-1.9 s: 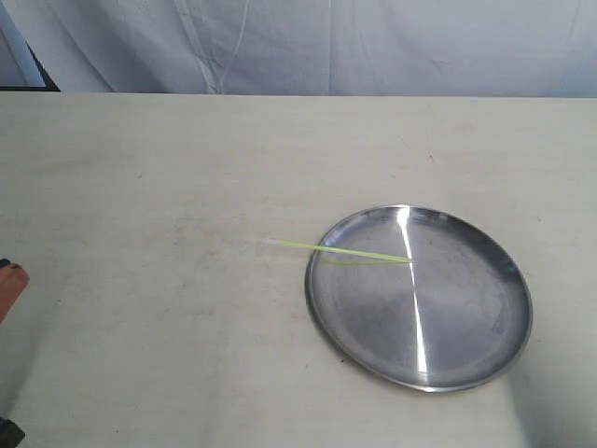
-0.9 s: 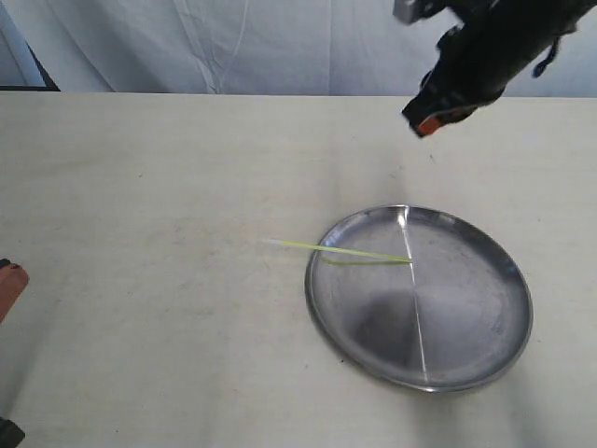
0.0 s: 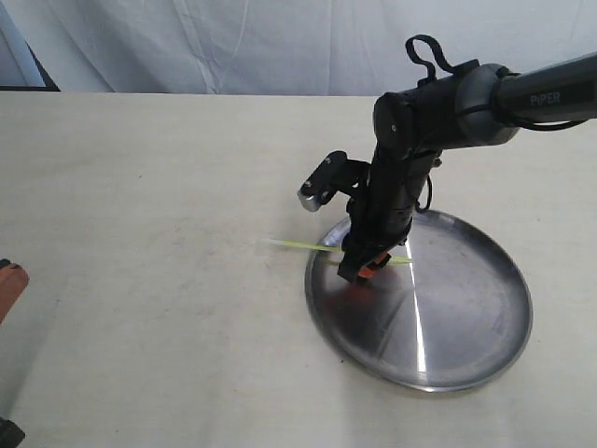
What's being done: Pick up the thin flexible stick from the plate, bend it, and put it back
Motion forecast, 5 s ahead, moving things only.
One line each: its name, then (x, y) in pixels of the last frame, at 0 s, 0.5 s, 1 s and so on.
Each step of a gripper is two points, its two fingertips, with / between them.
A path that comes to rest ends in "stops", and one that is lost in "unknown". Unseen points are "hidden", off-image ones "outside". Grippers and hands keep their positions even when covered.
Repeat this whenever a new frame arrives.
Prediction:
thin yellow-green glow stick: (339, 251) (349, 255) (354, 203) (350, 251) (335, 299) (320, 306) (321, 304) (302, 251) (216, 223) (149, 220) (159, 221)
robot's left gripper: (24, 265)/(25, 265) (24, 265)/(25, 265) (24, 265)/(25, 265) (4, 242)/(4, 243) (60, 281)/(60, 281) outside outside (45, 40)/(45, 40) (118, 121)/(123, 102) (153, 159)/(162, 148) (158, 111)/(158, 110)
robot's right gripper: (361, 277)/(376, 252) (366, 276)/(368, 273) (359, 200)/(362, 197) (360, 302)/(363, 300) (326, 343)/(329, 340) (313, 367)/(316, 363) (319, 370)/(321, 366) (283, 354)/(285, 350) (225, 297)/(228, 294) (134, 290)/(138, 287) (105, 270)/(110, 268)

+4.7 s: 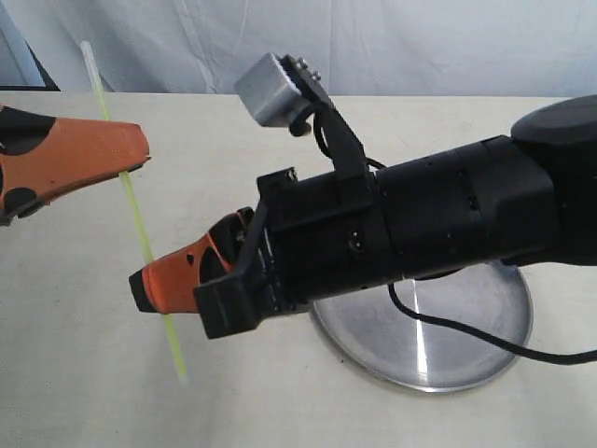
thin yellow-green glow stick: (136, 214) (173, 225) (205, 219) (234, 209) (243, 212) (242, 198) (246, 166) (242, 179) (247, 158) (249, 160) (251, 169)
robot's left gripper: (152, 148)/(157, 142) (198, 141)/(198, 141) (261, 156)/(263, 157) (278, 158)/(280, 159) (277, 164)/(279, 165) (274, 152)/(276, 153) (277, 116)/(278, 116) (268, 128)/(270, 129) (269, 110)/(271, 110) (261, 130)/(264, 131) (264, 120)/(266, 121)
robot's right gripper: (129, 287)/(134, 284) (114, 281)/(149, 263) (135, 322)/(136, 321) (192, 310)/(194, 309) (207, 280)/(209, 279) (196, 300)/(198, 299) (206, 287)/(248, 250) (211, 321)/(213, 320) (223, 282)/(224, 281) (207, 313)/(209, 311) (273, 278)/(274, 276)

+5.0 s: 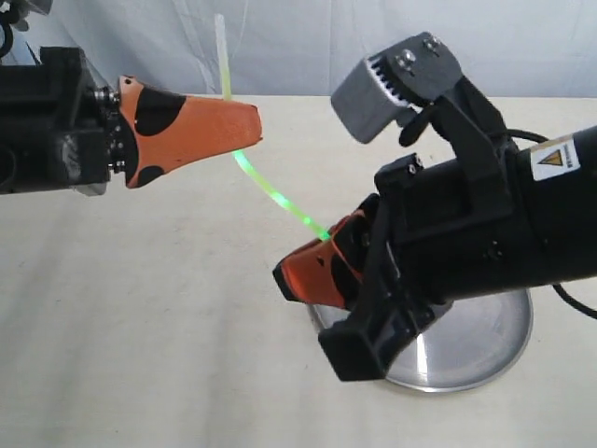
thin yellow-green glow stick: (251, 169) (242, 147) (326, 201) (395, 238) (406, 295) stops
robot's left gripper: (264, 120)/(266, 121) (265, 96)/(267, 98) (249, 101)/(274, 126) (190, 42)/(190, 43) outside outside outside outside outside outside outside
robot's right gripper: (273, 278)/(274, 276) (236, 303)/(237, 302) (348, 289)/(349, 288) (436, 302)/(437, 301) (409, 332)/(440, 309) (431, 207)/(431, 207) (534, 89)/(535, 88) outside outside outside outside

